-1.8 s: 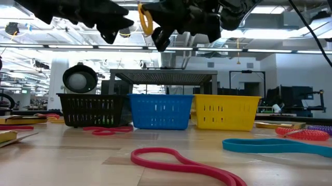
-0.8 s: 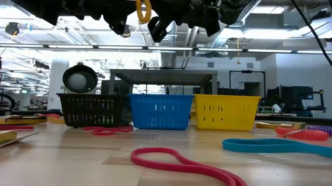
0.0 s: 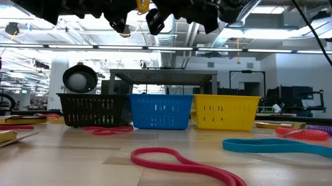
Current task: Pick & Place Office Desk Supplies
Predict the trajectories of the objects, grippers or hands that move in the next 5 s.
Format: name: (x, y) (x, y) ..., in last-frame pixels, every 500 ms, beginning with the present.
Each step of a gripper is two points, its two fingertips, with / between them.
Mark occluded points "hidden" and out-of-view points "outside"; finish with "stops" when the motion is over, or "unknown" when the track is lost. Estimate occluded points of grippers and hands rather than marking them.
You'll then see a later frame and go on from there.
orange spiral hair tie: (143, 2) (142, 1) (140, 1) (137, 1) (135, 4) (110, 4) (102, 11) (94, 18) (100, 31) (108, 39) (109, 46)
robot's left gripper: (140, 0)/outside outside outside outside (135, 4)/(135, 3) (114, 5)/(113, 4) (100, 6)/(99, 5) (97, 21)/(96, 20) (102, 32)/(101, 31) (111, 42)/(110, 42) (111, 43)/(110, 42)
robot's right gripper: outside outside outside outside outside/(140, 1) outside/(171, 17) outside/(211, 10) outside/(232, 10) outside/(239, 14) outside/(245, 13) outside/(257, 16)

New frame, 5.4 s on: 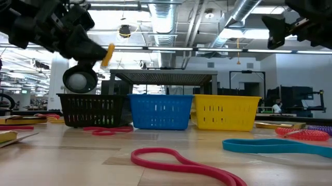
orange spiral hair tie: (108, 55) (115, 78) (115, 95) (113, 102) hidden hidden hidden hidden hidden hidden hidden
robot's left gripper: (110, 57)/(110, 57) (118, 76)/(118, 75) (117, 94)/(117, 94) (112, 101)/(112, 100) (112, 101)/(112, 100) (118, 99)/(117, 95) (123, 77)/(121, 71) (112, 53)/(110, 45) (110, 52)/(107, 45) (119, 36)/(115, 30) (122, 34)/(119, 29)
robot's right gripper: (283, 2)/(262, 18) (283, 2)/(262, 18) (283, 4)/(261, 21) (283, 5)/(261, 21) (282, 6)/(261, 23) (282, 9)/(261, 25) (282, 9)/(261, 25) (282, 7)/(261, 24) outside/(263, 14) outside/(257, 11) (240, 11)/(230, 26)

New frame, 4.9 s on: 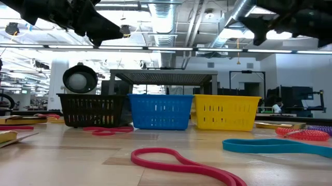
teal rubber band: hidden hidden hidden hidden hidden hidden hidden hidden hidden (325, 93) (292, 61)
robot's left gripper: (122, 35)/(119, 30) (121, 34)/(118, 27) (120, 33)/(117, 27) (120, 34)/(116, 28) (120, 34)/(116, 28) (119, 37)/(115, 30) (119, 37)/(115, 30) (119, 37)/(115, 30) (119, 37)/(115, 30) (119, 37)/(115, 31) (116, 25)/(110, 16)
robot's right gripper: (247, 4)/(236, 20) (241, 13)/(228, 34) (290, 51)/(285, 72) outside outside outside outside outside outside outside (292, 48)/(292, 48)

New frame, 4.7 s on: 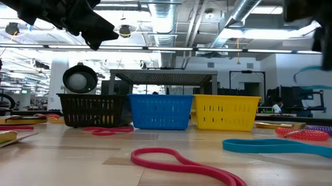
teal rubber band: (321, 79) (273, 49) (231, 37) (203, 14) (176, 11) (166, 30) (166, 54) (166, 79) (165, 85) hidden hidden
robot's left gripper: (117, 35)/(113, 28) (120, 23)/(113, 13) (136, 26)/(129, 17) (140, 16)/(133, 8) (139, 1)/outside (139, 14)/(132, 5) (139, 21)/(133, 12) (140, 23)/(135, 15) (132, 1)/outside (130, 10)/(123, 2) (129, 12)/(123, 3)
robot's right gripper: (324, 67)/(324, 67) (272, 39)/(272, 39) (227, 29)/(227, 29) (199, 5)/(199, 5) outside (159, 33)/(159, 33) (158, 68)/(158, 68) (162, 75)/(162, 75) (158, 87)/(158, 87) (153, 105)/(153, 105) (158, 107)/(158, 107)

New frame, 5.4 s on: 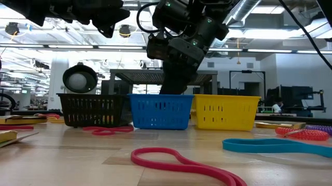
robot's left gripper: (129, 14)/(123, 6) (128, 16)/(122, 8) (126, 22)/(120, 15) (111, 20)/(106, 15) (98, 33)/(94, 27) (92, 53)/(89, 48) (76, 90)/(75, 88) (67, 107)/(66, 107) (67, 114)/(66, 113) (63, 118)/(62, 117) (60, 122)/(59, 122)
robot's right gripper: (158, 105)/(158, 108) (159, 95)/(159, 98) (164, 92)/(163, 94) (173, 26)/(170, 32) outside outside (242, 9)/(230, 24) stops

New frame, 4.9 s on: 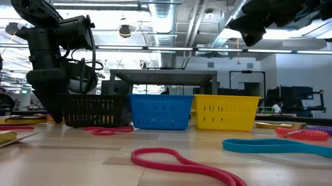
yellow rubber band: (58, 120) (58, 120) (64, 107) (70, 93) (76, 79) (96, 63) (116, 46) (125, 35) (129, 28) (133, 23) (140, 23)
robot's left gripper: (60, 122)/(59, 122) (61, 122)/(61, 122) (68, 113)/(68, 113) (78, 84)/(78, 84) (83, 63)/(83, 63) (102, 27)/(102, 27) (122, 23)/(122, 23) (128, 16)/(128, 16) (130, 9)/(130, 9) (137, 4)/(137, 4) (141, 0)/(141, 0)
robot's right gripper: (242, 11)/(230, 25) (242, 11)/(230, 25) (242, 11)/(230, 26) (242, 11)/(230, 25) (233, 11)/(224, 25) (208, 23)/(201, 37) (167, 24)/(165, 37) (143, 24)/(144, 36) (141, 15)/(142, 28) (140, 7)/(141, 20) (140, 5)/(141, 19)

